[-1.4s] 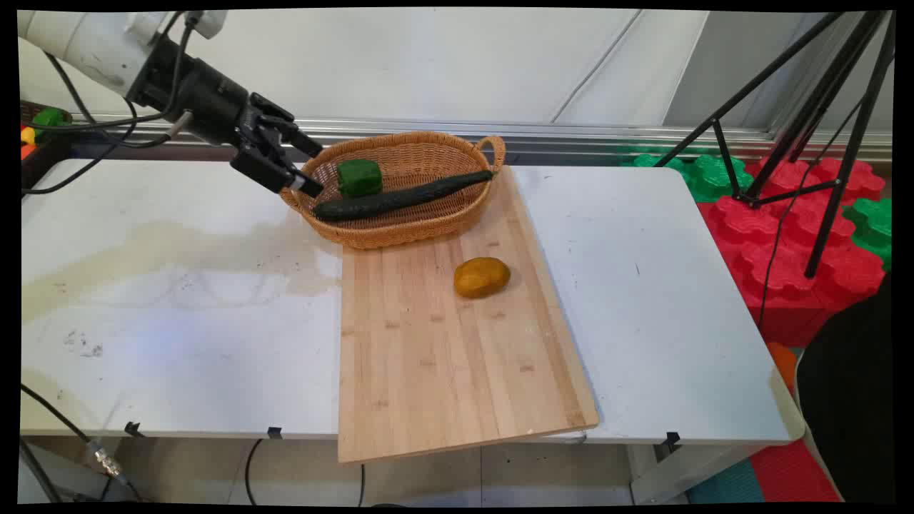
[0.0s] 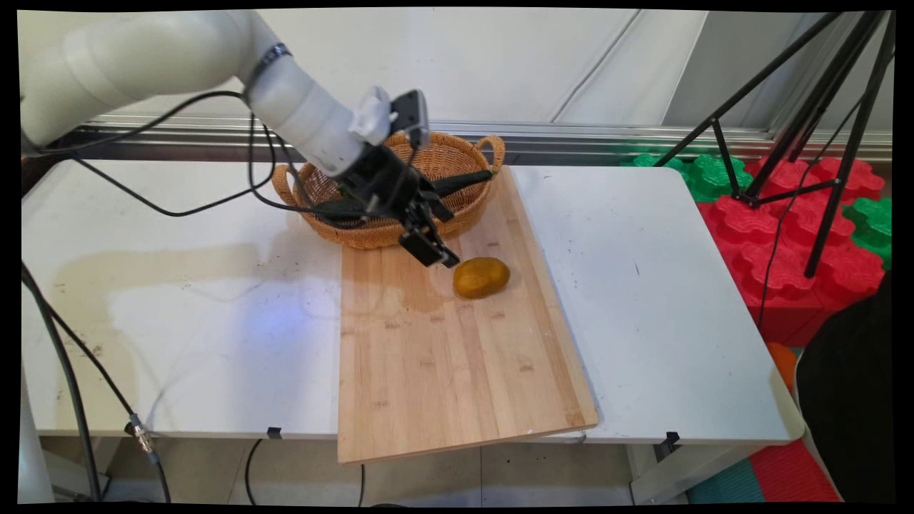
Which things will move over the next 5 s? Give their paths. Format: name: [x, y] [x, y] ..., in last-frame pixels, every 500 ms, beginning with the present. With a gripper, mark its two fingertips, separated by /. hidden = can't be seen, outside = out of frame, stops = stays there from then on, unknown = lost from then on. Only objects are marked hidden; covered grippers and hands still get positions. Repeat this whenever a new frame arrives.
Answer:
yellow-brown potato: [481, 277] [481, 277] [481, 277] [482, 278] [483, 272] [484, 265] [472, 245] [441, 207] [410, 168] [385, 135] [383, 130]
black robot gripper: [456, 263]/[450, 217] [475, 281]/[469, 236] [487, 293]/[481, 250] [493, 295]/[488, 259] [496, 288]/[491, 255] [498, 278]/[493, 247] [488, 257]/[481, 227] [459, 216]/[448, 186] [430, 176]/[416, 146] [405, 142]/[392, 117] [400, 135]/[388, 112]

